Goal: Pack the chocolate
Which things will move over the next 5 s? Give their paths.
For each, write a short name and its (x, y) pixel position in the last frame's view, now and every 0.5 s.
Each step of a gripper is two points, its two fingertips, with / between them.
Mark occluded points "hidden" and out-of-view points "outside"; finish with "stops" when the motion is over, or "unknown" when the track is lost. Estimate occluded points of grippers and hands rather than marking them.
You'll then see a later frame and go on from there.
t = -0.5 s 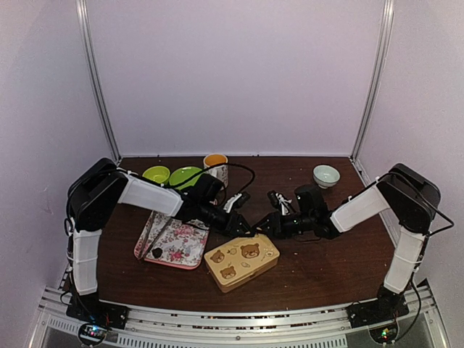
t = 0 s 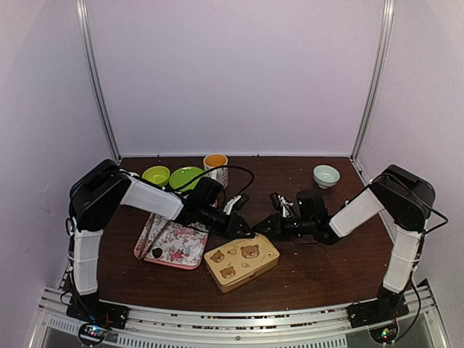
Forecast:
robot's left gripper: (250, 238)/(254, 238) (247, 237)/(256, 238) (234, 218)/(240, 219) (216, 251)/(216, 251) (215, 247)/(216, 247) (213, 256)/(213, 256) (219, 257)/(219, 257) (230, 275)/(231, 275) (233, 267)/(233, 267) (226, 286)/(227, 286) (197, 237)/(206, 242)
robot's right gripper: (253, 230)/(256, 232) (257, 231)/(262, 233) (260, 223)/(265, 223) (254, 231)/(254, 231) (252, 227)/(252, 227) (255, 229)/(255, 229) (263, 236)/(263, 236) (269, 253)/(269, 253) (269, 252)/(269, 252) (276, 244)/(276, 244) (306, 213)/(306, 213)

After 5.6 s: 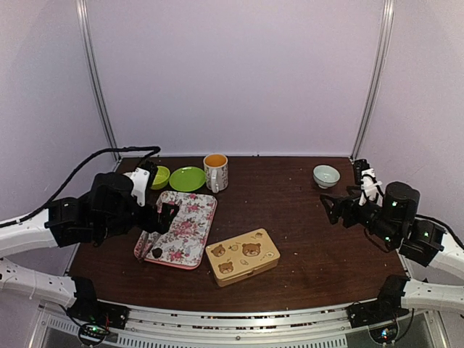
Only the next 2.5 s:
robot's left gripper: (149, 197)/(178, 208) (101, 192)/(127, 187) (91, 188)/(118, 185) (87, 187)/(114, 186) (93, 186)/(119, 187) (92, 185)/(118, 186)
robot's right gripper: (321, 196)/(346, 188) (345, 183)/(373, 183) (353, 188)/(378, 189) (352, 188)/(378, 190) (350, 183)/(376, 186) (351, 184)/(377, 186)

